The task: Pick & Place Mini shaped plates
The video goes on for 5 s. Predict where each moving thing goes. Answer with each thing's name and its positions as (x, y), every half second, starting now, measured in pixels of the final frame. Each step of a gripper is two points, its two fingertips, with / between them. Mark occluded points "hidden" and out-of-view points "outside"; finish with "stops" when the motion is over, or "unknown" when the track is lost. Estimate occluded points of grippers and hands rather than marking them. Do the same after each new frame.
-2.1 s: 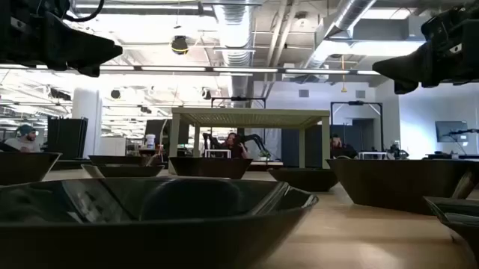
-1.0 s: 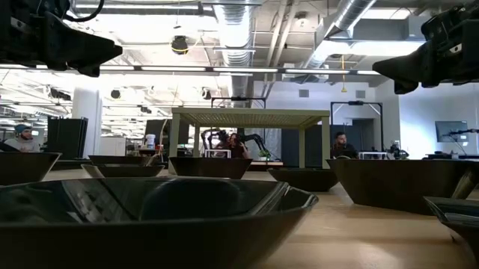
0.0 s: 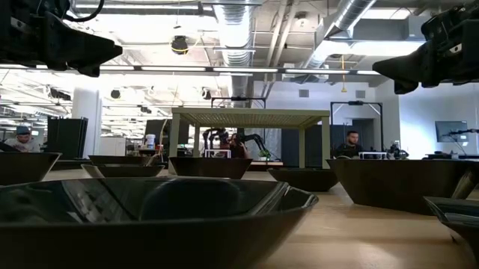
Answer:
robot's left gripper: (121, 51)/(114, 46) (121, 51)/(114, 46) (121, 51)/(113, 46) (121, 51)/(114, 46) (121, 51)/(114, 46) (121, 51)/(114, 46) (122, 47)/(114, 42) (126, 13)/(119, 6) (132, 65)/(128, 60) (112, 141)/(109, 142) (109, 167)/(105, 172)
robot's right gripper: (373, 69)/(373, 69) (373, 69)/(373, 69) (373, 69)/(373, 69) (373, 69)/(373, 69) (373, 69)/(373, 69) (373, 69)/(373, 69) (372, 66)/(372, 66) (377, 23)/(377, 24) (383, 4)/(382, 5) (339, 5)/(334, 16) (306, 20)/(303, 27)

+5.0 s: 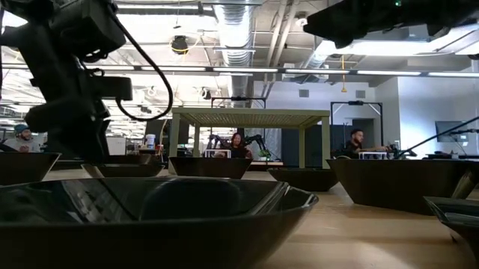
black square mini bowl: (121, 162) (136, 137) (195, 55) (200, 91) (200, 103) stops
black square mini bowl: (210, 169) (210, 169) (210, 169) (210, 169) (210, 169) (210, 169) (210, 169) (211, 169) (213, 157) (209, 127) (204, 97)
black oval mini dish: (123, 173) (123, 173) (123, 173) (123, 173) (123, 173) (123, 173) (123, 173) (123, 173) (118, 173) (105, 172) (92, 172)
robot's left gripper: (109, 167)/(105, 172) (133, 134)/(133, 134) (194, 56)/(194, 56) (193, 95)/(194, 95) (196, 103)/(196, 104) (205, 80)/(205, 83) (203, 103)/(200, 105) (192, 159)/(184, 165) (181, 170)/(181, 171) (213, 61)/(213, 61) (207, 53)/(207, 53)
robot's right gripper: (306, 20)/(303, 27) (302, 18)/(299, 25) (302, 17)/(299, 24) (298, 29)/(297, 35) (295, 40)/(294, 45) stops

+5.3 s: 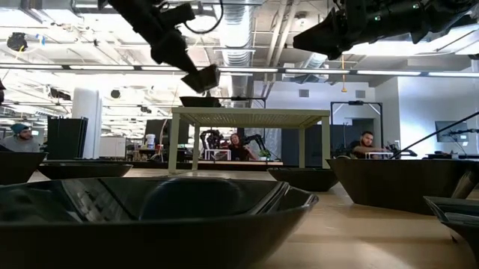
black square mini bowl: (201, 78) (199, 102) stops
black oval mini dish: (305, 180) (305, 180) (305, 180) (305, 180) (305, 180) (305, 180) (298, 175) (285, 148) (262, 66) (257, 84) (252, 102)
robot's left gripper: (197, 75)/(197, 75) (192, 82)/(192, 83) (203, 57)/(203, 54) (146, 113)/(146, 110) (151, 116)/(152, 114) (152, 115)/(153, 113) (147, 122)/(148, 121) (154, 116)/(155, 113) (156, 114)/(157, 111) (158, 112)/(159, 109) (159, 111)/(160, 108)
robot's right gripper: (294, 40)/(293, 45) (293, 39)/(293, 44) (294, 42)/(293, 46) (296, 42)/(294, 47) (308, 84)/(297, 92) (307, 159)/(292, 158) (302, 188)/(292, 185) (281, 141)/(280, 141) (255, 64)/(255, 64) (245, 97)/(245, 97) (243, 96)/(244, 92)

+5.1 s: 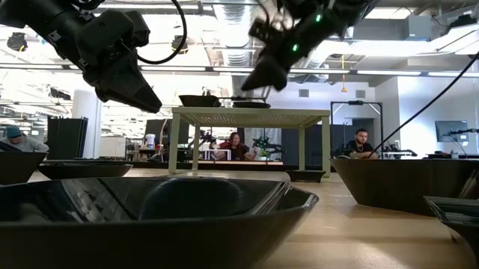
shallow black square mini plate: (305, 176) (305, 176) (305, 176) (305, 176) (305, 176) (302, 158) (299, 135) (296, 111) (296, 108) stops
robot's left gripper: (159, 111)/(161, 107) (161, 109)/(162, 106) (162, 107)/(164, 103) (164, 105)/(166, 100) (165, 104)/(167, 100) stops
robot's right gripper: (242, 87)/(244, 83) (290, 20)/(289, 17) (325, 101)/(321, 103) (312, 166)/(309, 163) (301, 180)/(300, 177) (302, 129)/(302, 129) (299, 55)/(300, 55) (294, 104)/(294, 104) (295, 107)/(294, 104) (328, 78)/(326, 76) (454, 131)/(440, 132)

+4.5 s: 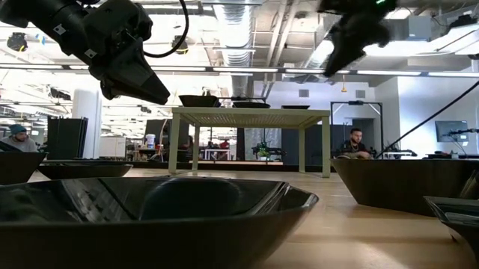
black square mini bowl: hidden hidden hidden hidden hidden (326, 74) (297, 100) (276, 111) (266, 103) (258, 101) (250, 98)
robot's left gripper: (167, 102)/(169, 97) (167, 101)/(169, 97) (168, 100)/(170, 95) (168, 100)/(170, 95) (168, 100)/(170, 95) (198, 40)/(198, 31) (217, 45)/(216, 37) (252, 78)/(250, 68) (251, 82)/(247, 75) (248, 82)/(246, 79) (240, 81)/(240, 81)
robot's right gripper: (328, 78)/(326, 76) (454, 131)/(440, 132) (473, 143)/(456, 144) (477, 173)/(457, 170) (461, 176)/(460, 175) (378, 79)/(377, 79) (308, 102)/(308, 102) (294, 107)/(294, 107) (283, 97)/(283, 97) (279, 95)/(276, 94) (272, 84)/(263, 83)

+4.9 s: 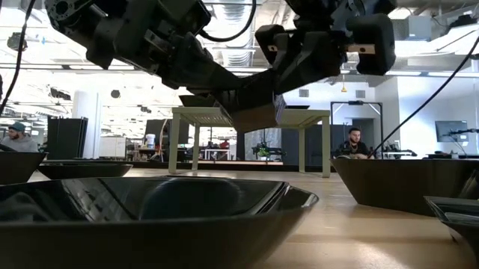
black square mini bowl: (250, 99) (251, 91) (213, 64) (201, 69) (204, 90) (200, 97) stops
robot's left gripper: (242, 85)/(241, 84) (243, 76)/(242, 76) (205, 36)/(205, 36) (195, 64)/(195, 64) (197, 83)/(197, 84) (199, 80)/(199, 82) (201, 13)/(198, 7) (149, 47)/(146, 30) (30, 133)/(30, 118) (2, 179)/(1, 169) outside
robot's right gripper: (272, 90)/(265, 88) (293, 54)/(284, 50) (328, 55)/(322, 54) (323, 56)/(318, 55) (323, 56)/(318, 55) (323, 56)/(318, 55) (323, 56)/(318, 56) (323, 56)/(318, 56) (328, 53)/(321, 52) stops

